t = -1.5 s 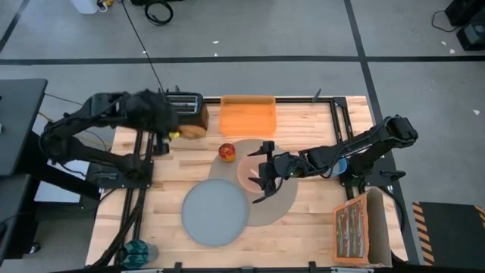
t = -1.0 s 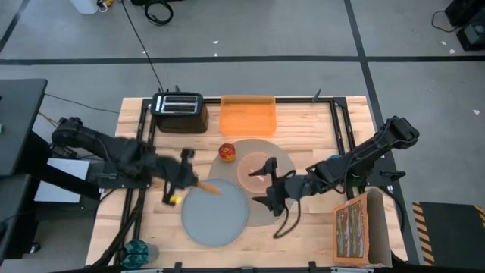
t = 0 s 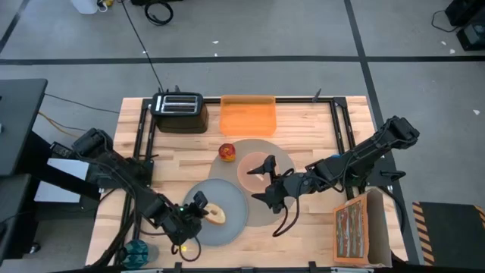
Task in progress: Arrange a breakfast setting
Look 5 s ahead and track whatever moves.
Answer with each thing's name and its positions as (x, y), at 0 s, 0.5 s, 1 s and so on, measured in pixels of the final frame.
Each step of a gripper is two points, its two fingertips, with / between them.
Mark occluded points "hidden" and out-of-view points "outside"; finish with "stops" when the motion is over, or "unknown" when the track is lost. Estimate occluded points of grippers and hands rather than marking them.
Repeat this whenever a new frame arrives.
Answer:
robot's left gripper: (208, 212)/(207, 214) (205, 211)/(204, 213) (204, 214)/(200, 218) (205, 214)/(203, 221) (175, 239)/(175, 246) (126, 245)/(132, 250) (110, 250)/(117, 255) (113, 251)/(119, 255) stops
robot's right gripper: (252, 195)/(247, 174) (251, 194)/(247, 172) (251, 195)/(247, 172) (250, 195)/(247, 172) (250, 196)/(247, 173) (253, 204)/(247, 181) stops

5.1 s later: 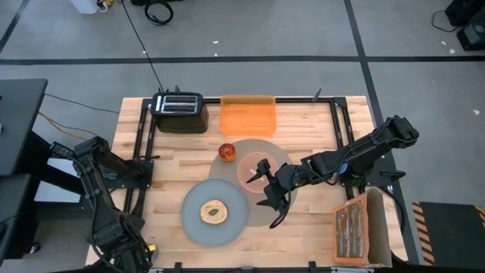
robot's left gripper: (113, 254)/(118, 257) (115, 253)/(120, 256) (113, 251)/(120, 255) (112, 256)/(119, 260) (118, 255)/(122, 257) (121, 256)/(121, 256) (115, 256)/(116, 256) (111, 252)/(112, 252) (97, 240)/(97, 240) (86, 236)/(86, 236) (150, 200)/(151, 201)
robot's right gripper: (257, 204)/(247, 184) (258, 204)/(247, 184) (258, 204)/(247, 184) (258, 205)/(247, 184) (258, 204)/(247, 184) (258, 204)/(247, 184) (258, 204)/(247, 184) (258, 205)/(247, 184) (260, 209)/(248, 189) (245, 202)/(237, 178) (239, 186)/(237, 161)

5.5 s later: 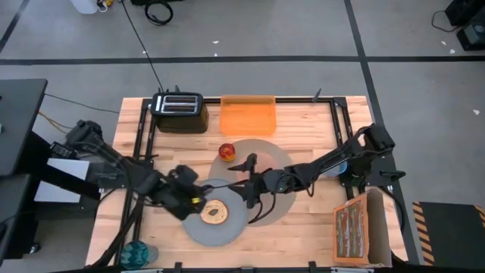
metal spoon: (224, 186) (242, 175) (245, 175) (246, 173) (247, 174) (247, 174) (256, 172) (288, 162) (291, 171) (288, 179) (288, 181)
robot's left gripper: (201, 189)/(201, 189) (219, 174)/(219, 175) (222, 174)/(222, 175) (223, 171)/(223, 171) (223, 171)/(223, 171) (222, 167)/(225, 173) (205, 153)/(209, 161) (212, 161)/(216, 169) (213, 160)/(217, 168) (210, 165)/(214, 173) (210, 165)/(214, 173)
robot's right gripper: (228, 187)/(228, 169) (231, 184)/(230, 172) (233, 176)/(233, 169) (238, 168)/(238, 164) (238, 171)/(238, 170) (238, 172)/(238, 171) (247, 174)/(247, 173) (285, 160)/(286, 159) (291, 169)/(292, 168) (289, 175)/(290, 175) (286, 178)/(288, 178)

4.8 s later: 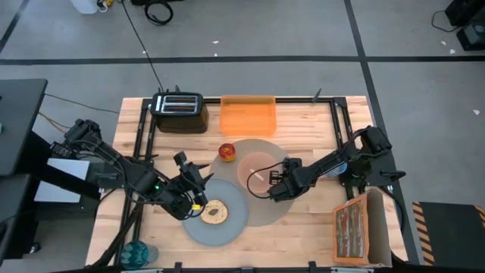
robot's left gripper: (210, 165)/(214, 173) (210, 165)/(214, 173) (210, 165)/(214, 173) (210, 166)/(214, 173) (224, 183)/(226, 192) (224, 184)/(225, 193) (224, 184)/(225, 193) (223, 184)/(225, 192) (225, 177)/(227, 185) stops
robot's right gripper: (289, 175)/(290, 175) (286, 177)/(289, 177) (290, 174)/(293, 174) (290, 164)/(294, 163) (275, 154)/(279, 151) (286, 177)/(293, 165) (315, 162)/(321, 156) (350, 187)/(356, 183) (367, 184)/(374, 183) (370, 205)/(380, 203) (360, 218)/(371, 215)

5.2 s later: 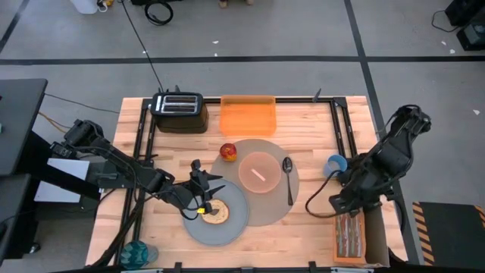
orange cereal box: (361, 230) (358, 235) (342, 238) (329, 234) (320, 231) (320, 228) (321, 220) (317, 210) stops
robot's left gripper: (223, 177)/(225, 185) (223, 177)/(225, 186) (227, 180)/(228, 189) (242, 195)/(243, 206) (253, 202)/(251, 215) (252, 207)/(249, 221) (253, 202)/(251, 215) (252, 204)/(250, 217) (255, 200)/(253, 213) (266, 198)/(263, 214) (272, 198)/(269, 214)
robot's right gripper: (354, 218)/(363, 215) (354, 229)/(355, 229) (340, 233)/(340, 233) (318, 230)/(319, 228) (308, 226)/(310, 224) (304, 223)/(306, 221) (312, 201)/(312, 201) (301, 212)/(302, 210) (298, 213)/(300, 203) (305, 211)/(305, 200) (355, 222)/(350, 210)

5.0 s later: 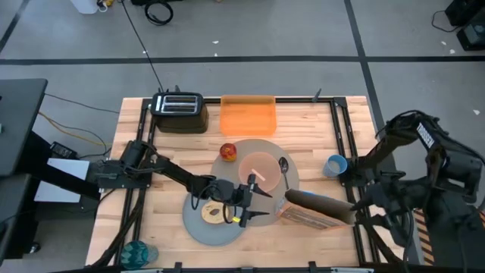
orange cereal box: (317, 209) (317, 209) (317, 209) (314, 207) (311, 206) (310, 207) (310, 207) (307, 209) (304, 210) (299, 208) (294, 204)
robot's left gripper: (272, 198)/(269, 214) (272, 198)/(269, 214) (273, 192)/(270, 207) (271, 208)/(267, 222) (273, 202)/(271, 217) (273, 203)/(271, 217) (273, 201)/(272, 216) (273, 202)/(272, 216) (273, 200)/(272, 215) (265, 200)/(264, 215) (250, 195)/(250, 211)
robot's right gripper: (355, 222)/(350, 210) (371, 212)/(370, 204) (350, 227)/(349, 218) (336, 217)/(335, 208) (337, 215)/(337, 200) (340, 214)/(341, 195) (331, 216)/(331, 194) (317, 221)/(316, 200) (309, 215)/(310, 198) (308, 217)/(307, 211) (306, 210)/(306, 209)

